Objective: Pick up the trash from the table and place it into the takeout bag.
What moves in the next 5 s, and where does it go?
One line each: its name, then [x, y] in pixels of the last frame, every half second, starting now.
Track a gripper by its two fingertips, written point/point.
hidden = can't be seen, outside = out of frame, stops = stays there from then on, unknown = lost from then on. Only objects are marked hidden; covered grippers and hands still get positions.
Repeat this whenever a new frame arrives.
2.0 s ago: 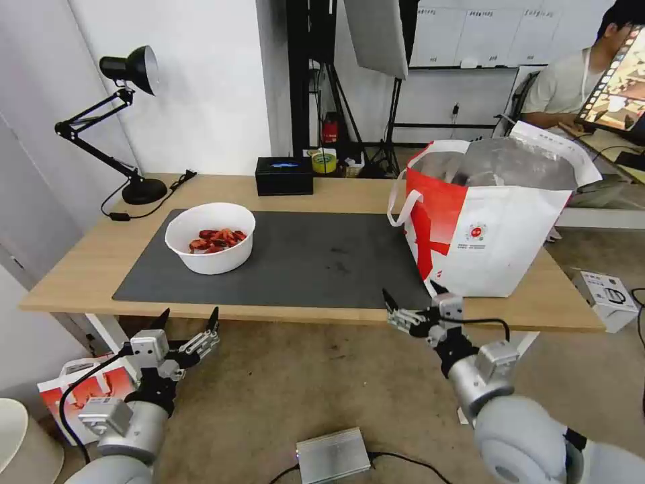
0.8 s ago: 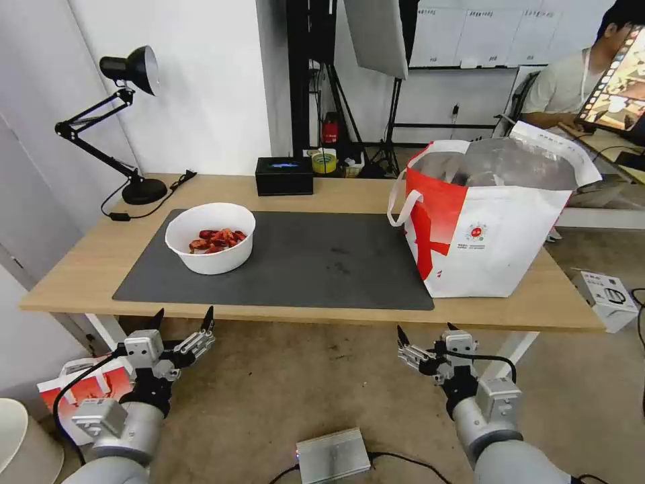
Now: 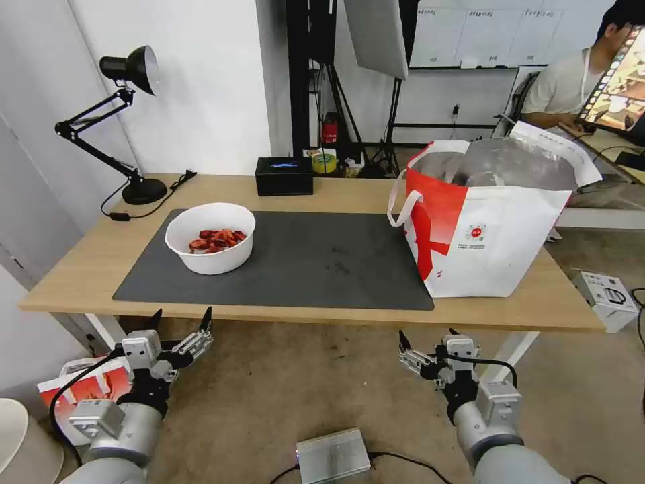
white bowl of crayfish shells: [211, 238] [211, 238] [211, 238] [211, 238] [211, 238] [211, 238] [211, 238] [211, 238] [211, 240] [215, 231] [235, 178]
robot's left gripper: [159, 313]/[210, 309] [137, 293]/[189, 287] [124, 266]/[168, 254] [120, 230]/[162, 218] [133, 229]/[172, 220] [150, 234]/[188, 227] [152, 241]/[190, 233] [162, 237]/[187, 232] [173, 236]/[178, 235] [175, 232]/[176, 232] [191, 155]/[192, 155]

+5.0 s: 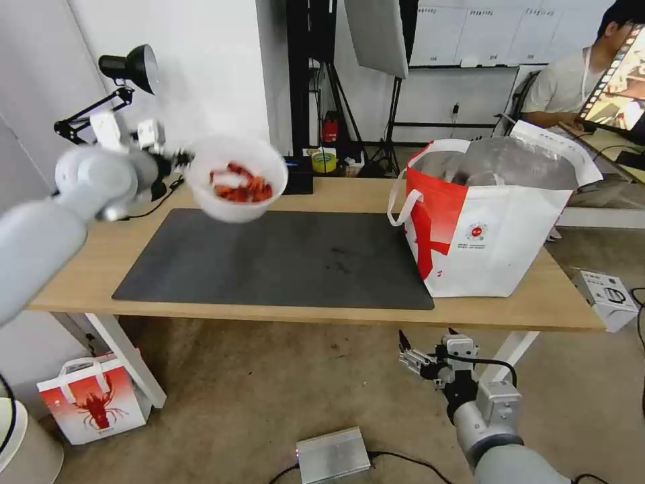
white bowl of crayfish shells: [235, 178] [305, 124] [390, 89] [450, 77] [477, 121] hidden hidden hidden hidden hidden hidden
robot's left gripper: [191, 155]/[192, 155] [258, 93]/[258, 93] [346, 55]/[346, 55] [398, 43]/[398, 43] [432, 86]/[432, 86] [433, 114]/[433, 114] [444, 126]/[444, 126] [437, 120]/[460, 124] [428, 100]/[478, 108] [342, 88]/[389, 92] [225, 145]/[270, 146]

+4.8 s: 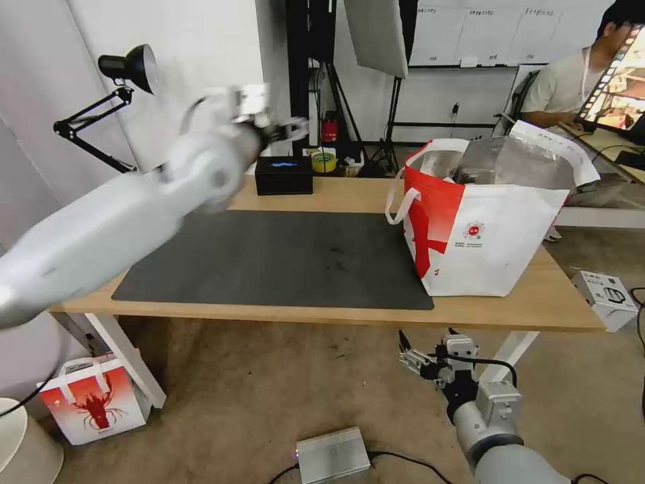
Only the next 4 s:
robot's left gripper: [255, 120]/[300, 122] [185, 173]/[232, 173] [196, 216]/[240, 217] [185, 274]/[232, 274] [176, 295]/[223, 296] [172, 312]/[220, 313] [170, 318]/[219, 319] stops

